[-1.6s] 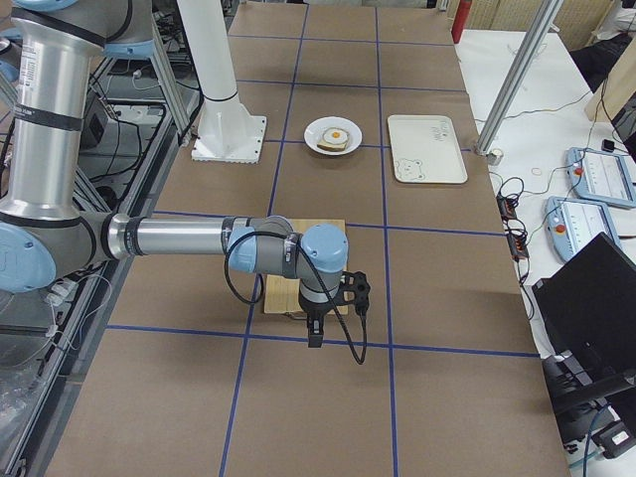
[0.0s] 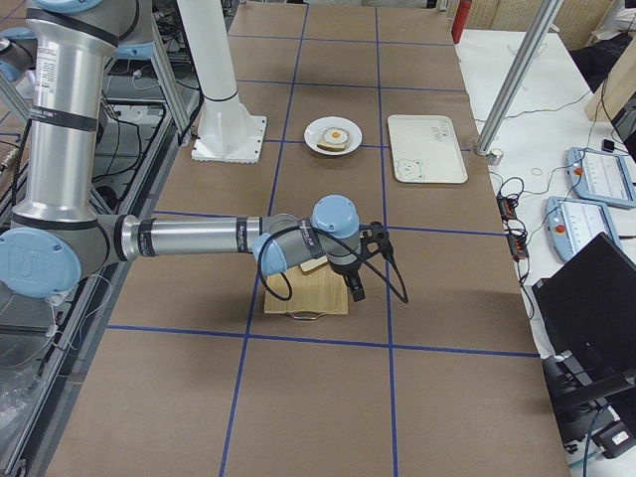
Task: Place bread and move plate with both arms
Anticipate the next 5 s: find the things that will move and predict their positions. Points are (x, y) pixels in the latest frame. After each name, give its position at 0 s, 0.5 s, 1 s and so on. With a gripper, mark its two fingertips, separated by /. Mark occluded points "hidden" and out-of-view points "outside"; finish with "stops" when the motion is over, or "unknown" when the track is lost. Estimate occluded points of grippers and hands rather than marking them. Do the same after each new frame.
robot's right gripper: (344, 265)/(356, 295) (329, 252)/(341, 279) (318, 253)/(327, 278) (312, 264)/(319, 285) (311, 261)/(316, 278) (309, 261)/(314, 275) (311, 267)/(312, 270) (311, 270)/(312, 274) (310, 271)/(311, 274) (310, 270)/(310, 272) (310, 267)/(311, 268)

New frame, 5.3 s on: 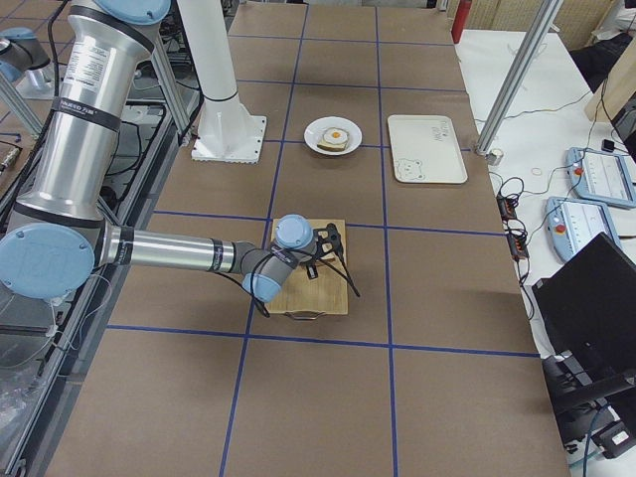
plain bread slice: (312, 256) hidden hidden hidden hidden hidden (335, 130) stops
robot's left gripper: outside outside outside outside outside outside outside outside outside outside (375, 16)/(370, 21)
robot's right gripper: (311, 263)/(312, 264) (317, 242)/(317, 243) (330, 210)/(330, 211) (351, 171)/(351, 172) (356, 135)/(356, 136) (338, 122)/(338, 123) (328, 128)/(328, 129) (330, 127)/(329, 135) (351, 125)/(349, 147) (379, 150)/(379, 173) (380, 204)/(386, 229)

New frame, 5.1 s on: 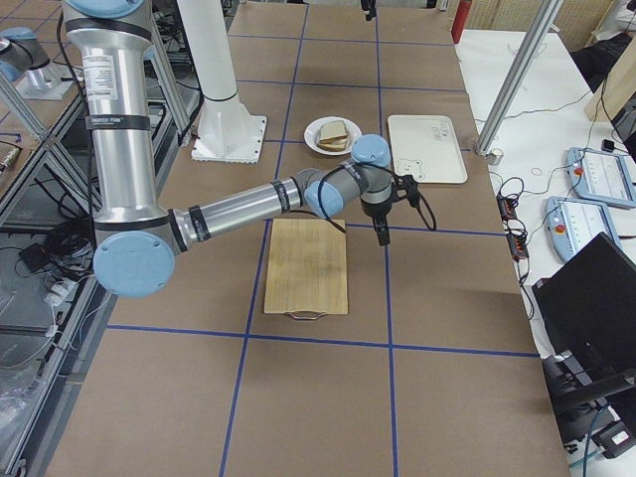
plain bread slice: (334, 130) (334, 130) (334, 130) (334, 130) (334, 130) (333, 133) (331, 135) (333, 130) (360, 120) (394, 123) (425, 131)
round white plate: (333, 136) (333, 136) (333, 136) (333, 136) (333, 136) (333, 138) (333, 140) (334, 135) (361, 125) (395, 128) (426, 135)
robot's left gripper: (372, 24)/(367, 27) (353, 47)/(354, 44) (340, 81)/(342, 77) (327, 111)/(329, 108) (319, 124)/(321, 122) (319, 130)/(321, 129) (317, 132)/(318, 131) (316, 126)/(316, 126) (340, 116)/(340, 115) (386, 122)/(387, 122) (408, 131)/(408, 131)
robot's right gripper: (376, 220)/(383, 246) (349, 282)/(356, 314) (332, 301)/(337, 335) stops

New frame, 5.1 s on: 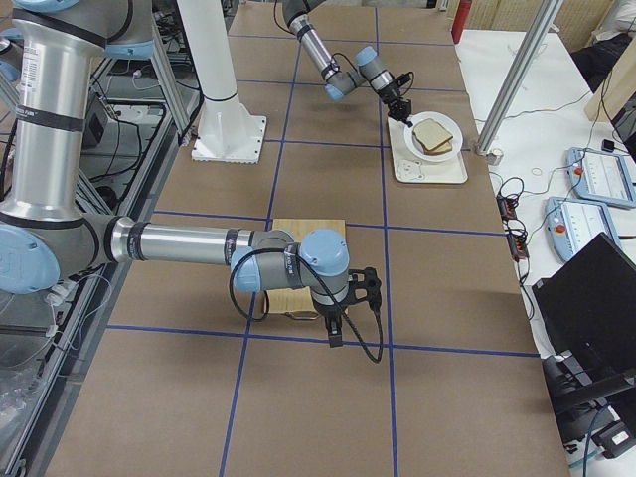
robot's left gripper: (408, 132)/(409, 131) (402, 132)/(406, 130) (387, 110)/(396, 106) (391, 54)/(393, 56) (390, 14)/(383, 24) outside outside outside stops
robot's right gripper: (331, 305)/(336, 340) (332, 305)/(336, 339) (331, 305)/(335, 339) (323, 311)/(326, 346) stops

